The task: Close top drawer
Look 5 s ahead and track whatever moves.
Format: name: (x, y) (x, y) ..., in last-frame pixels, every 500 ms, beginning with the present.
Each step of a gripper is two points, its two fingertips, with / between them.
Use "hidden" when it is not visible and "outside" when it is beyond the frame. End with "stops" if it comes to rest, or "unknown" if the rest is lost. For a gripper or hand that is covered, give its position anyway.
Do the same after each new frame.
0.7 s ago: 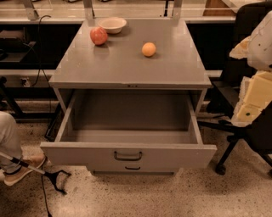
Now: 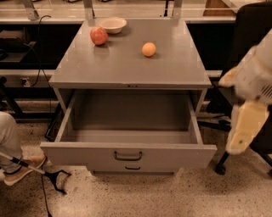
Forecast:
grey top drawer: (129, 128) (129, 128) (129, 128) (129, 128) (129, 128) (129, 128) (129, 125) (130, 122) (130, 118) (130, 114) (130, 108)
robot gripper: (220, 83)/(232, 152) (214, 106)/(230, 174) (209, 129)/(227, 196) (203, 147)/(219, 200) (192, 177)/(198, 200) (183, 176)/(185, 181) (175, 164)/(178, 168) (173, 158)/(176, 162) (173, 151)/(175, 154) (171, 140)/(173, 143) (167, 126)/(170, 129)

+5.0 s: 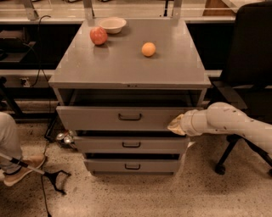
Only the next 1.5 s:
robot gripper: (167, 126)/(170, 129) (166, 123)/(168, 126) (165, 122)/(167, 125) (174, 131)/(177, 134)

